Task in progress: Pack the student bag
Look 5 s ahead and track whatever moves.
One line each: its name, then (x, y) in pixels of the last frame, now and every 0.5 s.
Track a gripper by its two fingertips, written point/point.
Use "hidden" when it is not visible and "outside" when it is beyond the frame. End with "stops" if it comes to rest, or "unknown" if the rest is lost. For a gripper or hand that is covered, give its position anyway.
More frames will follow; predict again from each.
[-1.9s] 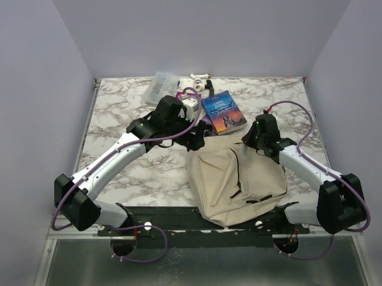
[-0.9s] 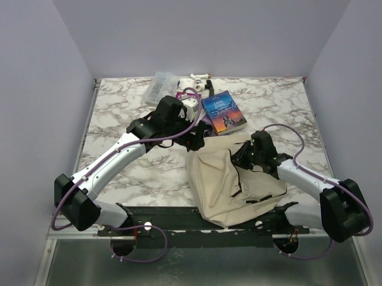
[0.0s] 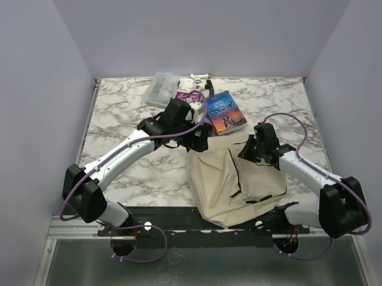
orange marker: hidden hidden hidden (172, 132) (172, 132) (173, 133) hidden hidden hidden hidden (238, 164)
robot's left gripper: (190, 141)/(208, 148) (194, 155)/(211, 155) (171, 120)/(191, 125) (146, 121)/(168, 128) (146, 119)/(166, 127) (151, 120)/(171, 128) (153, 119)/(172, 126) (153, 118)/(172, 124) (155, 119)/(174, 123) (158, 120)/(177, 124) (160, 121)/(178, 124)
robot's right gripper: (238, 156)/(240, 156) (228, 161)/(228, 162) (237, 130)/(247, 133) (177, 124)/(190, 122) (165, 129)/(176, 125) (166, 131)/(175, 127) (166, 135)/(173, 132) (173, 136)/(178, 133) (215, 130)/(221, 128) (240, 149)/(245, 150) (231, 163)/(235, 166)

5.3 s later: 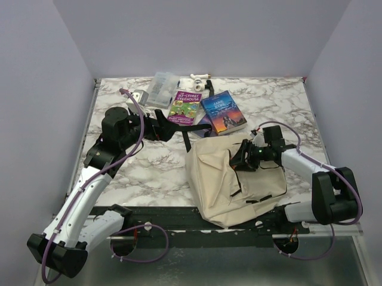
robot's left gripper: (160, 121)/(178, 125) (163, 123)/(181, 126) (203, 151)/(215, 159) (236, 181)/(244, 190) (236, 190)/(241, 196) (238, 193)/(238, 193) (241, 191)/(241, 191) (240, 192)/(240, 192) (240, 192)/(240, 192) (244, 190)/(244, 190) (241, 188)/(241, 188)
robot's right gripper: (228, 164)/(234, 168) (235, 158)/(241, 161) (249, 165)/(257, 169) (248, 179)/(259, 192) (252, 178)/(262, 192) (252, 179)/(266, 194) (247, 173)/(256, 182) (239, 161)/(242, 165) (229, 168)/(231, 170) (249, 164)/(264, 175) (248, 185)/(258, 197)

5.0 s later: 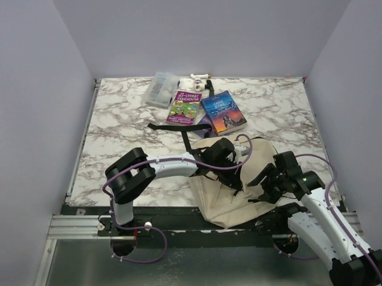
beige backpack: (235, 178) (235, 178) (234, 177) (236, 176) (237, 175) (238, 175) (239, 175) stops
robot's left gripper: (241, 188)/(241, 188) (242, 189)/(242, 189) (242, 186)/(242, 186) (240, 158)/(240, 158) (235, 169)/(245, 181) (237, 172)/(245, 183) (242, 181)/(247, 190) (244, 180)/(244, 180) (247, 178)/(247, 178) (246, 182)/(247, 184) (245, 184)/(245, 184)
robot's right gripper: (249, 185)/(258, 197) (245, 189)/(252, 202) (248, 191)/(248, 191) (253, 188)/(253, 188) (255, 186)/(255, 186) (255, 186)/(255, 186) (256, 186)/(256, 186) (259, 184)/(259, 184) (260, 179)/(260, 179) (261, 182)/(261, 182) (262, 182)/(262, 183)

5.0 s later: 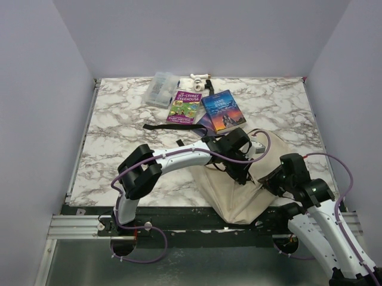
beige backpack: (241, 174) (241, 174) (241, 174) (241, 174) (240, 174) (239, 173) (238, 173) (238, 173) (233, 173) (226, 173) (223, 173)
robot's left gripper: (245, 183)/(245, 183) (250, 183)/(250, 183) (251, 186)/(251, 186) (253, 187)/(253, 187) (253, 187)/(253, 187) (247, 180)/(247, 180) (231, 150)/(231, 150) (232, 161)/(237, 163) (223, 173)/(234, 176) (200, 159)/(214, 160) (193, 154)/(207, 158)
robot's right gripper: (261, 180)/(264, 184) (255, 184)/(263, 198) (260, 180)/(263, 195) (259, 172)/(262, 192) (255, 180)/(257, 189) (254, 186)/(254, 186) (256, 186)/(256, 186) (259, 174)/(267, 184) (246, 160)/(256, 167) (230, 176)/(239, 183) (218, 173)/(228, 173)

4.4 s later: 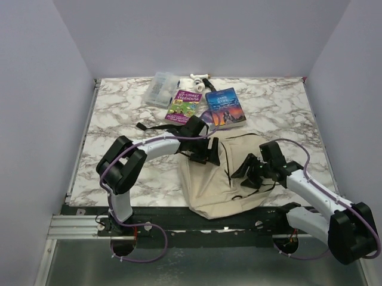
robot's left gripper: (206, 162)/(219, 164) (193, 151)/(208, 154) (196, 176)/(208, 179) (209, 180)/(221, 182) (217, 171)/(220, 171) (212, 179)/(212, 179) (212, 178)/(212, 178) (213, 178)/(217, 179) (217, 171)/(220, 171) (214, 172)/(219, 172) (209, 171)/(215, 171)
robot's right gripper: (232, 176)/(241, 183) (220, 170)/(231, 172) (214, 177)/(219, 176) (226, 159)/(230, 160) (222, 159)/(231, 160) (218, 159)/(226, 159) (224, 157)/(226, 157) (224, 159)/(224, 159) (227, 153)/(236, 155) (221, 154)/(232, 155) (229, 162)/(229, 162)

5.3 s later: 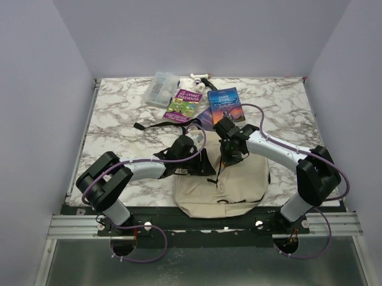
robot's left gripper: (208, 172)/(215, 172) (207, 172)/(216, 172) (200, 169)/(211, 171) (193, 173)/(204, 176) (192, 176)/(202, 178) (203, 185)/(215, 195) (203, 186)/(215, 196) (204, 187)/(216, 196) (204, 188)/(216, 196) (200, 188)/(213, 198) (178, 171)/(192, 173)
robot's right gripper: (226, 166)/(226, 166) (232, 165)/(232, 165) (215, 160)/(225, 158) (209, 186)/(215, 178) (214, 180)/(215, 179) (214, 178)/(214, 178) (214, 176)/(214, 176) (214, 176)/(214, 176) (211, 175)/(212, 174) (213, 179)/(217, 176) (214, 175)/(217, 169)

